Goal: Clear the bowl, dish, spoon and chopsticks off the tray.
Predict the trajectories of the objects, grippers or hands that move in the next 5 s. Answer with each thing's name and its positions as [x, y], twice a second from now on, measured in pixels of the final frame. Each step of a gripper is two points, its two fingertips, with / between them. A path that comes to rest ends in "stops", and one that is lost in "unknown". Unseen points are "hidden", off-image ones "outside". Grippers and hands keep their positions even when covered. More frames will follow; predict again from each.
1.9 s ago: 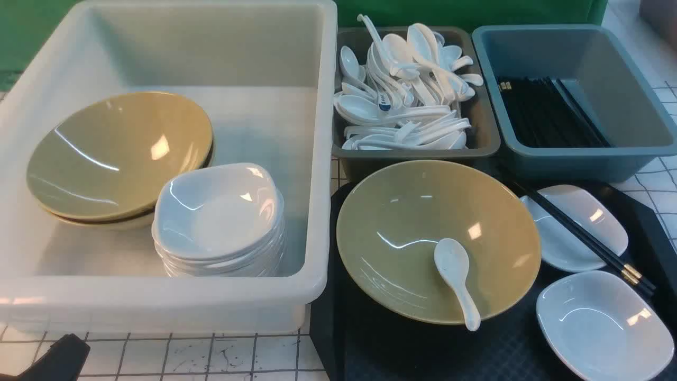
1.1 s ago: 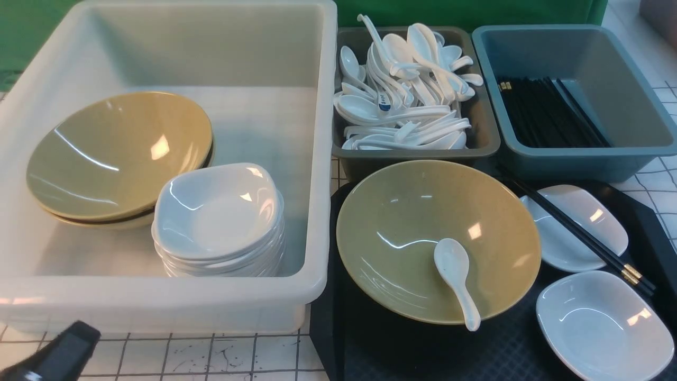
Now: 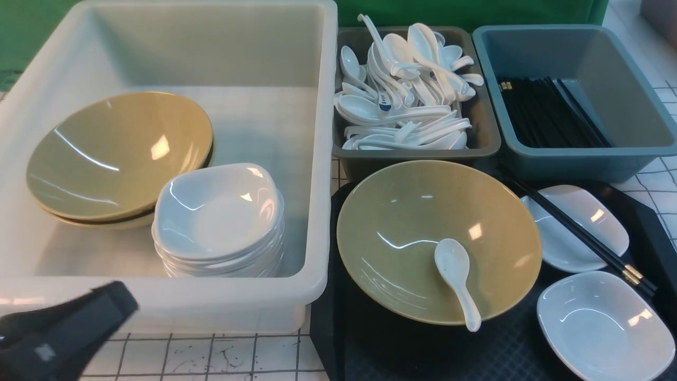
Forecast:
black chopsticks: [580, 233] [580, 233] [580, 233] [580, 233] [580, 233] [583, 232] [609, 222] [624, 121] [578, 66] [548, 72] [538, 99]
robot's left gripper: [125, 300]/[125, 300] [236, 309]/[236, 309] [292, 263]/[292, 263] [315, 265]/[315, 265] [316, 265]/[316, 265] [316, 265]/[316, 265] [316, 248]/[316, 248] [299, 118]/[299, 118] [282, 36]/[282, 36] [271, 17]/[271, 17] [302, 169]/[302, 169]
robot's right gripper: outside outside [590, 225]/[599, 219] [574, 204]/[602, 185] [555, 224]/[582, 205] [572, 223]/[581, 217] [603, 226]/[608, 221] [620, 117]/[628, 114] [556, 26]/[563, 25] [541, 65]/[571, 64] [557, 35]/[572, 33]

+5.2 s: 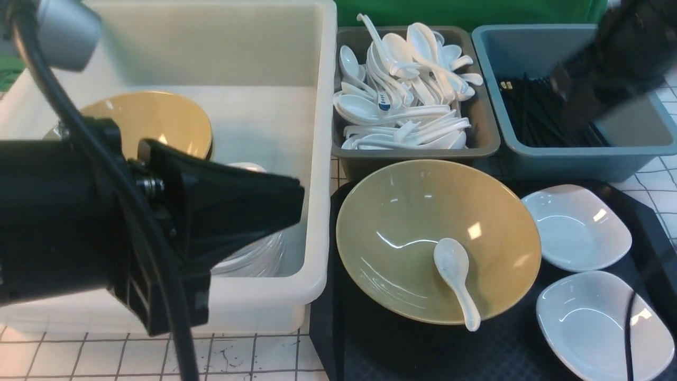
small white dish: [605, 326] [605, 326] [605, 326] [610, 321] [492, 250] [343, 162] [220, 197] [215, 205] stops
robot's left gripper: [291, 202]/[291, 202] [289, 232]/[289, 232] [294, 207]/[294, 207] [306, 205]/[306, 205] [307, 205]/[307, 205] [164, 191]/[164, 191] outside outside outside [157, 256]/[157, 256] [203, 242]/[203, 242]
robot's right gripper: [565, 97]/[583, 92] [573, 328]/[607, 310] [524, 346]/[562, 315] [531, 344]/[551, 327] [601, 339]/[605, 336] [393, 110]/[395, 104] [187, 204]/[187, 198] [185, 219]/[184, 201] [219, 222]/[221, 164] [477, 150]/[485, 138] [566, 242]/[588, 207]

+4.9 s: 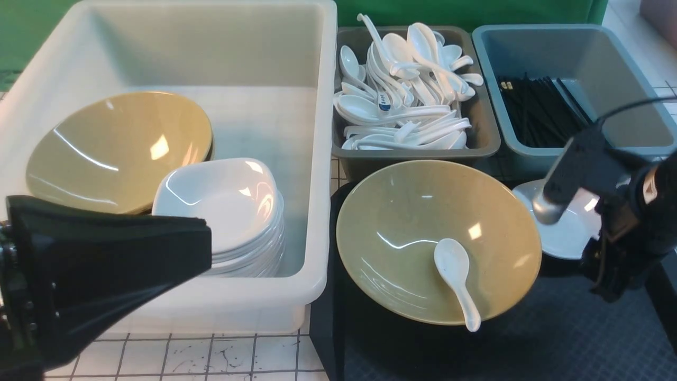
small white dish: [567, 218] [571, 218] [576, 217] [533, 197] [390, 139] [241, 180] [210, 202] stops
robot's left gripper: [203, 243]/[203, 243] [204, 242]/[204, 242] [208, 245]/[208, 245] [206, 244]/[206, 244] [107, 215]/[107, 215] outside outside outside [134, 238]/[134, 238] [263, 248]/[263, 248] [293, 225]/[293, 225]
robot's right gripper: [574, 240]/[593, 210] [531, 243]/[552, 206] [535, 232]/[547, 211] [583, 248]/[586, 244] [390, 128]/[392, 121] [204, 183]/[202, 177] [198, 203]/[194, 189] [251, 208]/[241, 147] [441, 121]/[460, 102] [519, 185]/[545, 168] [437, 269]/[474, 255]

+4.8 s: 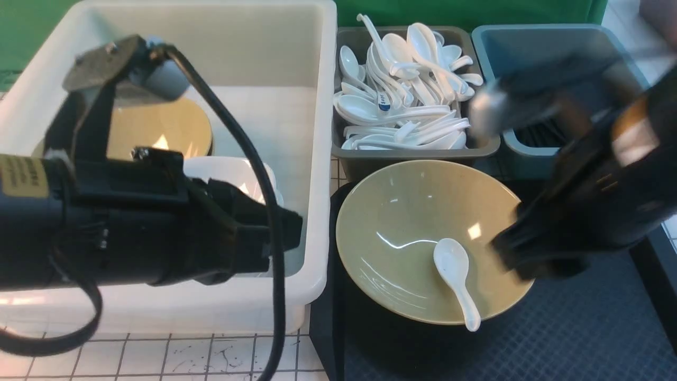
white soup spoon: [457, 280] [457, 280] [459, 284] [464, 220] [431, 135] [398, 50] [374, 39] [359, 70] stops
robot's left gripper: [291, 233]/[291, 233] [284, 203]/[284, 203] [277, 201]/[277, 201] [257, 192]/[257, 192] [199, 72]/[199, 72] [161, 84]/[161, 84] [160, 83]/[160, 83] [161, 88]/[161, 88] [205, 170]/[205, 170] [246, 219]/[246, 219] [263, 202]/[263, 202]
robot's right gripper: [493, 226]/[524, 215] [424, 266]/[466, 257] [430, 277]/[456, 271] [440, 217]/[453, 212] [421, 2]/outside [395, 15]/[405, 13] [373, 10]/[386, 7] [375, 20]/[401, 12] outside [588, 138]/[594, 136] [513, 206]/[555, 210]

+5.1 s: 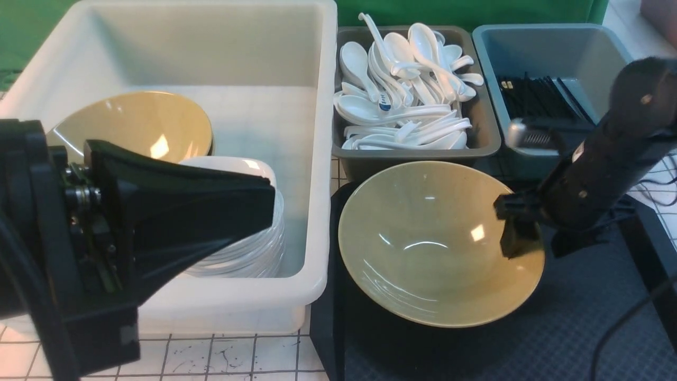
large tan bowl: [441, 243] [436, 249] [329, 123] [226, 57] [130, 79] [55, 85] [67, 110] [80, 128] [95, 137] [110, 145] [113, 147]
robot's left gripper: [263, 202]/[263, 202] [263, 208]/[263, 208] [183, 164]/[183, 164] outside outside outside outside outside outside outside [85, 210]/[85, 210]
robot's right gripper: [502, 221]/[545, 224] [498, 223]/[506, 224] [563, 59]/[568, 58] outside [189, 48]/[193, 48] [137, 17]/[142, 17] [146, 35]/[151, 35] [143, 44]/[164, 45] [160, 47]/[189, 40] [194, 30]/[202, 26] outside

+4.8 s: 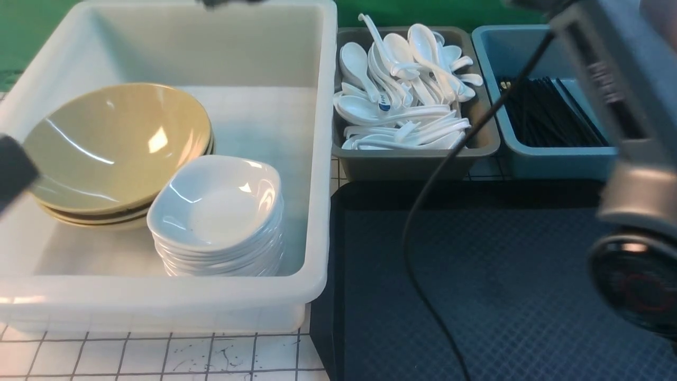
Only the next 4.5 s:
robot's left gripper: [22, 155]/[22, 155] [112, 234]/[112, 234] [133, 261]/[133, 261] [142, 279]/[142, 279] [142, 279]/[142, 279] [144, 285]/[144, 285] [145, 287]/[145, 287] [46, 305]/[46, 305] [75, 348]/[75, 348] [75, 348]/[75, 348]
robot's right gripper: outside [367, 32]/[369, 31] [569, 242]/[571, 238] [619, 225]/[622, 221] outside outside stops

